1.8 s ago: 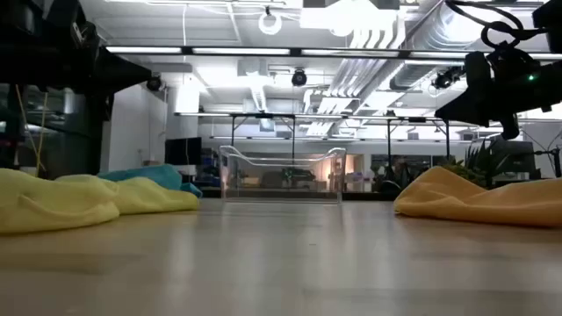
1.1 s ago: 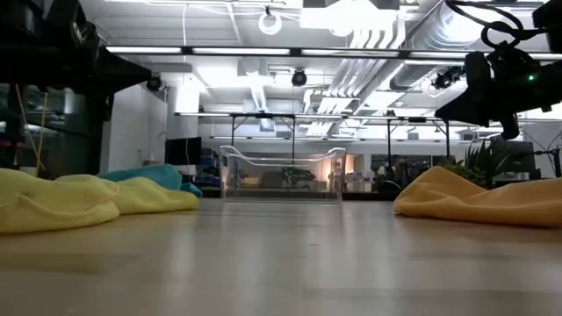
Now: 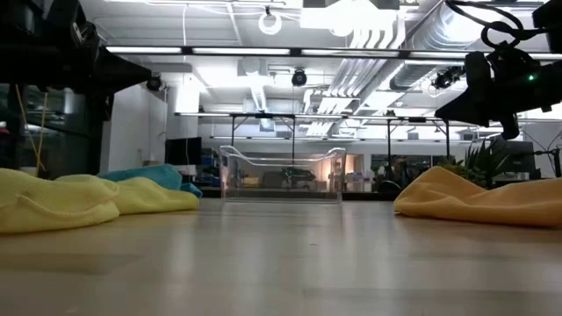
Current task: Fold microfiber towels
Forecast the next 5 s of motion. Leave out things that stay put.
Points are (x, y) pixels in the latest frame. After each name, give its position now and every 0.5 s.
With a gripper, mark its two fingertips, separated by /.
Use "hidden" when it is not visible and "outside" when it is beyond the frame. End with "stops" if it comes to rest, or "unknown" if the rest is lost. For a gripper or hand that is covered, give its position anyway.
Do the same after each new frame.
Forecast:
robot's left gripper: (151, 75)/(151, 75) (151, 75)/(151, 75) (151, 75)/(151, 75) (151, 75)/(151, 75) (151, 75)/(151, 75) (151, 73)/(151, 72) (152, 65)/(152, 64) (147, 25)/(147, 25) (177, 24)/(177, 24) (191, 9)/(191, 9) (191, 9)/(191, 9)
robot's right gripper: (435, 115)/(435, 115) (435, 115)/(435, 115) (435, 115)/(435, 115) (433, 101)/(433, 101) (424, 40)/(424, 40) (416, 71)/(416, 71) (448, 143)/(465, 145) (472, 185)/(491, 180) (486, 201)/(499, 192) (477, 201)/(486, 192) (453, 205)/(464, 199)

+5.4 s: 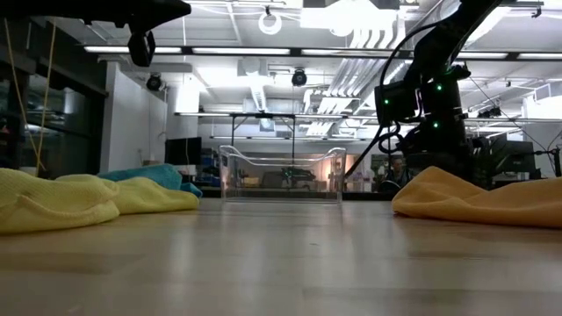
robot's right gripper: (455, 202)/(461, 199) (451, 200)/(459, 197) (431, 180)/(451, 180) (439, 187)/(460, 188) (434, 199)/(453, 205) (427, 200)/(446, 206) (437, 200)/(445, 203) (434, 200)/(437, 201) (431, 201)/(448, 204) (435, 209)/(452, 213) (439, 204)/(440, 204)

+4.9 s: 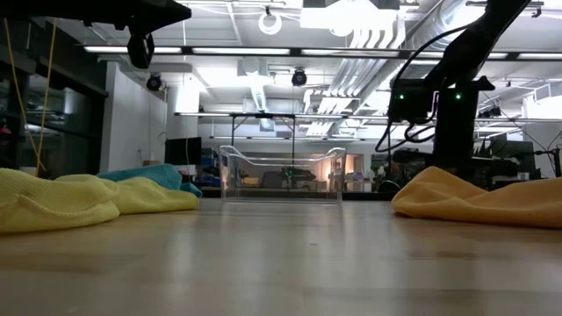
orange microfiber towel: (480, 200) (460, 191) (391, 158) (318, 153) (352, 188) (356, 190) (355, 190) (354, 190) (353, 190) (316, 158) (313, 136)
robot's left gripper: (191, 14)/(191, 14) (192, 1)/(192, 1) outside (243, 8)/(243, 8) (242, 98)/(241, 96) (229, 183)/(241, 168) (229, 183)/(241, 172) (230, 203)/(243, 197) (226, 206)/(229, 205) (235, 127)/(235, 127) (239, 18)/(239, 18)
robot's right gripper: (444, 209)/(445, 209) (381, 129)/(381, 129) outside outside (374, 104)/(374, 104) (373, 104)/(373, 104) (371, 104)/(371, 104) (368, 104)/(368, 104) (367, 103)/(367, 103) (373, 64)/(373, 64) (397, 39)/(397, 39)

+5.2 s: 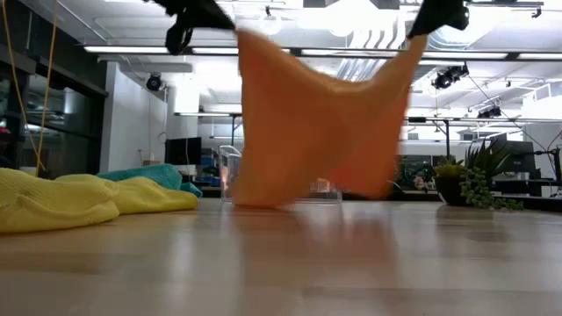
orange microfiber towel: (316, 128) (334, 160) (322, 121) (327, 131) (331, 140) (332, 111) (326, 132) (340, 162) (351, 182) (349, 188) (347, 195)
robot's left gripper: (232, 34)/(232, 34) (230, 71)/(230, 71) (219, 39)/(219, 39) (200, 59)/(200, 59) (169, 83)/(169, 83) (217, 25)/(217, 25) (191, 42)/(191, 42) (151, 121)/(151, 121) (200, 139)/(200, 139) (213, 161)/(213, 161) (214, 159)/(214, 159)
robot's right gripper: (414, 44)/(414, 44) (425, 87)/(425, 87) (415, 45)/(415, 45) (439, 65)/(439, 65) (474, 76)/(474, 76) (431, 32)/(431, 32) (457, 75)/(457, 75) (552, 145)/(552, 145) (481, 151)/(481, 151) (459, 156)/(459, 156) (454, 182)/(454, 182)

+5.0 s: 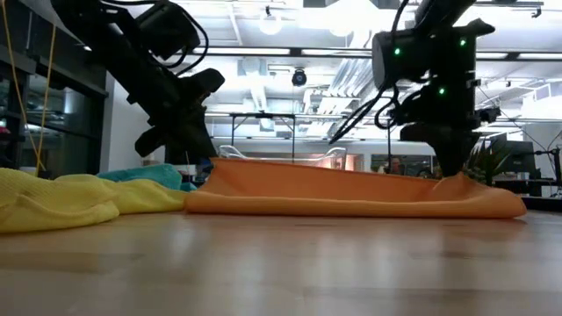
orange microfiber towel: (347, 195) (347, 196) (348, 200) (350, 206) (350, 206) (350, 206) (350, 206) (350, 206) (350, 206) (350, 206) (380, 199)
robot's left gripper: (214, 159)/(214, 159) (215, 158)/(215, 158) (214, 159)/(215, 158) (211, 153)/(221, 144) (216, 63)/(219, 45) (214, 29)/(211, 6) stops
robot's right gripper: (454, 182)/(454, 182) (455, 185)/(455, 185) (456, 184)/(465, 179) (462, 176)/(476, 168) (465, 156)/(489, 164) (444, 136)/(464, 149) (441, 144)/(461, 157) (432, 138)/(452, 148) (444, 155)/(469, 162) (457, 204)/(484, 203) (456, 221)/(471, 221)

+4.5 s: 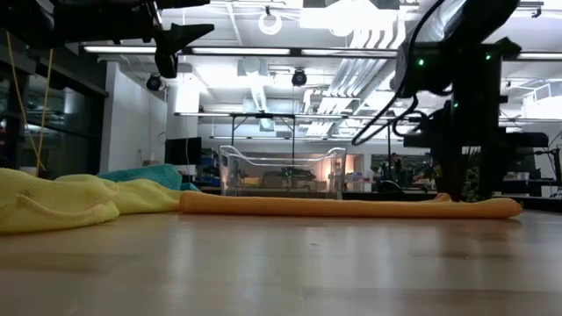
orange microfiber towel: (350, 206) (380, 199) (410, 192) (429, 186) (401, 179) (369, 181) (337, 185) (323, 185) (309, 184) (307, 182) (306, 180)
robot's left gripper: (214, 26)/(210, 2) (214, 26)/(210, 3) (214, 27)/(211, 5) (214, 30)/(212, 9) (214, 32)/(212, 10) (214, 33)/(212, 12) (214, 35)/(212, 14) stops
robot's right gripper: (457, 204)/(484, 203) (456, 221)/(471, 221) (520, 185)/(521, 185) (462, 132)/(462, 132) (388, 115)/(388, 115) (331, 133)/(331, 133) (309, 136)/(309, 136) (293, 134)/(293, 134) (273, 141)/(273, 141) (269, 136)/(276, 147) (246, 97)/(259, 124)

